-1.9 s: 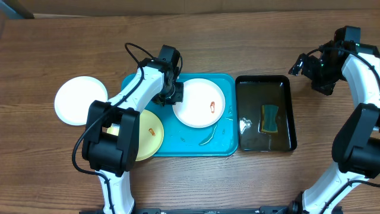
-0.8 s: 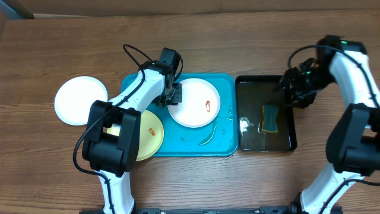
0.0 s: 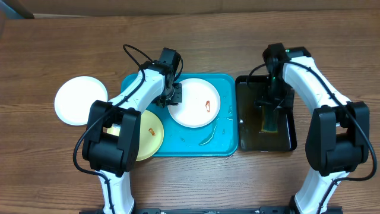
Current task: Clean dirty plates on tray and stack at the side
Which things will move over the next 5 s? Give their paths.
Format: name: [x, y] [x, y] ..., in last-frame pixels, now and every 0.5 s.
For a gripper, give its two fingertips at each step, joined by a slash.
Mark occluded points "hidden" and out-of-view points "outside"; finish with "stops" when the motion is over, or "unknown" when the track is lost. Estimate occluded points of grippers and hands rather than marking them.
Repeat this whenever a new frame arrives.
green and yellow sponge: [270, 119] [269, 119] [267, 121] [265, 123] [266, 124] [266, 125] [265, 127] [266, 128] [265, 128] [265, 129] [271, 116]
robot's right gripper: [260, 110]/[279, 113] [266, 113]/[267, 113] [258, 124]/[273, 127] [260, 127]/[274, 130] [259, 128]/[272, 131] [263, 132]/[267, 133] [252, 116]/[280, 122] [257, 120]/[275, 124] [256, 120]/[272, 124] [265, 126]/[265, 126] [270, 109]/[271, 109]

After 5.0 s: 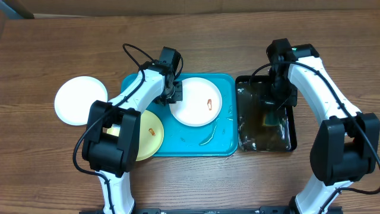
white plate with sauce stain: [196, 102] [195, 103] [192, 104] [200, 111] stops
green and yellow sponge: [271, 116] [273, 116] [273, 111] [268, 96] [237, 100] [217, 103] [215, 108] [212, 113] [210, 106] [248, 106] [265, 116]
robot's left gripper: [170, 99]/[171, 99] [168, 105]/[170, 105] [166, 104]/[167, 104] [174, 109]/[174, 109] stops
robot's right gripper: [270, 109]/[271, 109] [272, 109]/[272, 109] [272, 103]/[273, 103] [266, 87]/[266, 87] [222, 86]/[222, 86] [221, 97]/[222, 97] [217, 106]/[217, 106] [212, 109]/[212, 109] [204, 105]/[204, 105] [244, 96]/[244, 96] [264, 111]/[272, 113]

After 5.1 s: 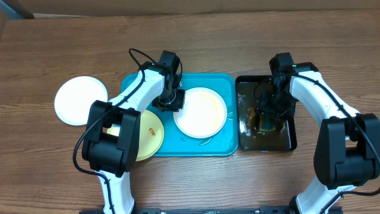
white plate with sauce stain: [200, 112] [200, 112] [201, 107] [202, 92] [218, 91] [235, 91] [243, 87] [251, 82] [174, 78] [104, 87] [75, 95]
robot's left gripper: [173, 109]/[177, 110] [170, 109]/[181, 109] [175, 112]/[175, 112] [174, 95]/[174, 95] [191, 83]/[191, 83] [218, 80]/[218, 80] [238, 74]/[239, 74] [229, 75]/[229, 75] [152, 77]/[152, 77] [67, 103]/[67, 103] [44, 112]/[44, 112]
robot's right gripper: [261, 113]/[277, 117] [277, 82]/[305, 92] [302, 77]/[329, 91] stops

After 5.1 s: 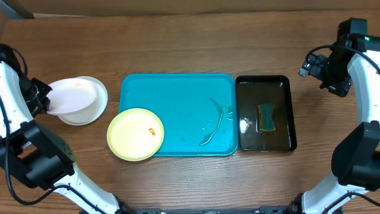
white plate with sauce stain: [69, 96] [78, 99] [81, 100] stops
yellow plate: [135, 134] [135, 134] [135, 134] [135, 134] [135, 134] [138, 133] [141, 132] [161, 120] [170, 115] stops
robot's left gripper: [45, 112]/[45, 112] [57, 117]/[76, 96] [83, 112]/[100, 98] [93, 130]/[112, 121] [99, 143]/[110, 137] [101, 147]/[110, 141] [112, 144]/[114, 143] [141, 127]/[142, 126] [148, 122]/[158, 118] [135, 111]/[147, 108] [142, 122]/[151, 120]

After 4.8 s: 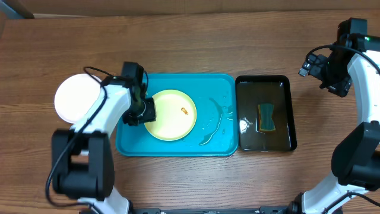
green and yellow sponge: [266, 118] [266, 118] [266, 118] [266, 118] [266, 119] [265, 121] [265, 122] [262, 126] [263, 125] [264, 125] [266, 122]
robot's left gripper: [141, 122]/[152, 119] [143, 118]/[150, 117] [148, 114]/[151, 113] stops
robot's right gripper: [302, 75]/[329, 90] [302, 75]/[329, 90] [301, 76]/[327, 91] [283, 98]/[299, 106] [262, 118]/[275, 121] [251, 122]/[274, 128] [253, 125]/[278, 131] [252, 125]/[272, 130] [256, 114]/[268, 117] [255, 116]/[274, 121] [264, 126]/[264, 126]

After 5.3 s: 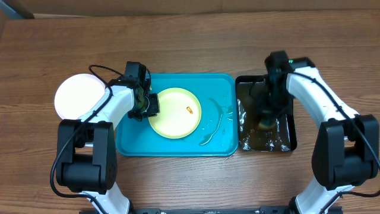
green and yellow sponge: [267, 119] [273, 113] [273, 111] [263, 107] [251, 103] [211, 101] [193, 106] [190, 105] [188, 104] [182, 99] [230, 86]
robot's right gripper: [266, 116]/[266, 116] [275, 109]/[275, 110] [273, 108]/[273, 108] [275, 106]/[275, 106] [248, 99]/[248, 99] [202, 95]/[202, 95] [198, 97]/[198, 97] [191, 103]/[193, 102] [186, 104]/[188, 103] [181, 103]/[181, 103] [230, 85]/[230, 85]

